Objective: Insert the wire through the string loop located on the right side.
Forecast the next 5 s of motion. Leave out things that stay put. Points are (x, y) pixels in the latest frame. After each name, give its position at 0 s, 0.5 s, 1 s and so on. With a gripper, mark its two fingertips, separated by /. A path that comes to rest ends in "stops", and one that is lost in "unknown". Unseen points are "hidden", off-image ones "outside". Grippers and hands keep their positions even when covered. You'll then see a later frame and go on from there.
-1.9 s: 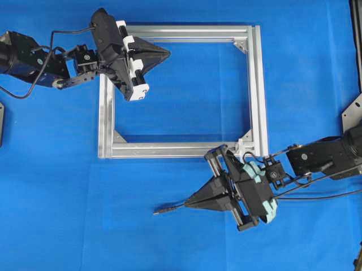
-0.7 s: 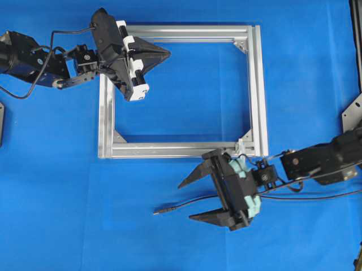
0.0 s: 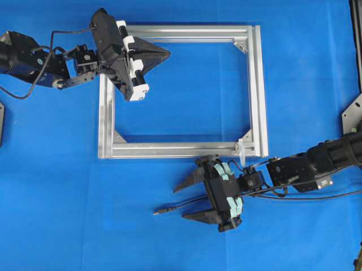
black wire with plug: (257, 196) (257, 196) (256, 196) (256, 195) (257, 195) (263, 193) (270, 190) (286, 179) (305, 166) (308, 152) (307, 144)
robot's right gripper: (183, 218)/(176, 193) (180, 206)/(179, 205) (180, 206)/(180, 205) (181, 207)/(181, 206) (182, 207)/(181, 206) (182, 207)/(181, 206) (198, 204)/(197, 203) (252, 184)/(251, 183) (289, 170)/(289, 170) (285, 155)/(285, 154) (283, 147)/(283, 146)

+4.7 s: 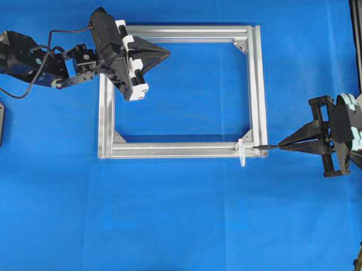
black wire with plug: (307, 144) (307, 144) (307, 144) (303, 145) (299, 147) (295, 148) (288, 151) stops
robot's left gripper: (168, 53)/(169, 55) (168, 53)/(169, 55) (168, 53)/(169, 55) (168, 53)/(169, 55) (168, 53)/(169, 55) (168, 53)/(169, 55) (168, 53)/(169, 55) (172, 69)/(173, 71) (176, 138)/(175, 140) (178, 147)/(178, 149) (222, 148)/(222, 151)
robot's right gripper: (283, 147)/(283, 146) (283, 147)/(283, 146) (283, 147)/(283, 146) (283, 147)/(283, 146) (280, 147)/(279, 146) (257, 150)/(257, 149) (243, 153)/(243, 152) stops

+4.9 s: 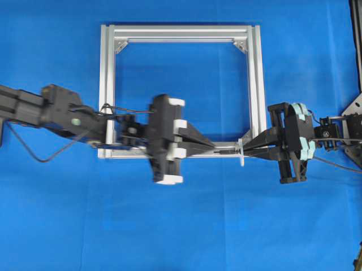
black wire with plug: (288, 151) (288, 151) (288, 151) (288, 151) (288, 151) (288, 151) (288, 151) (288, 151) (281, 152) (271, 155) (260, 156)
robot's left gripper: (212, 148)/(212, 150) (231, 147)/(231, 150) (232, 130)/(231, 168) (228, 136)/(228, 171) (229, 137)/(229, 172) (229, 137)/(229, 172) (229, 148)/(229, 160) (229, 152)/(229, 158) (229, 152)/(229, 158) (226, 153)/(226, 158) (169, 145)/(169, 151)
robot's right gripper: (243, 152)/(242, 152) (243, 153)/(243, 152) (243, 153)/(243, 152) (243, 153)/(243, 152) (243, 153)/(243, 152) (243, 153)/(243, 152) (243, 153)/(243, 152) (243, 154)/(243, 153) (247, 167)/(244, 139) (247, 172)/(243, 134) (247, 172)/(243, 134)

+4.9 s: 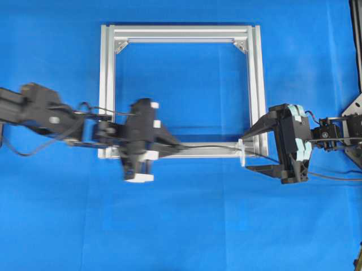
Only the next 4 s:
black wire with plug: (263, 156) (244, 157) (226, 157) (223, 155) (226, 151) stops
robot's left gripper: (181, 147)/(181, 152) (115, 144)/(114, 149) (92, 142)/(91, 148) (89, 140)/(87, 153) (90, 130)/(85, 163) (106, 123)/(100, 158) (107, 121)/(102, 157) stops
robot's right gripper: (247, 172)/(243, 134) (247, 172)/(243, 135) (248, 172)/(243, 135) (248, 173)/(244, 135) (251, 173)/(246, 134) (265, 165)/(259, 123) stops

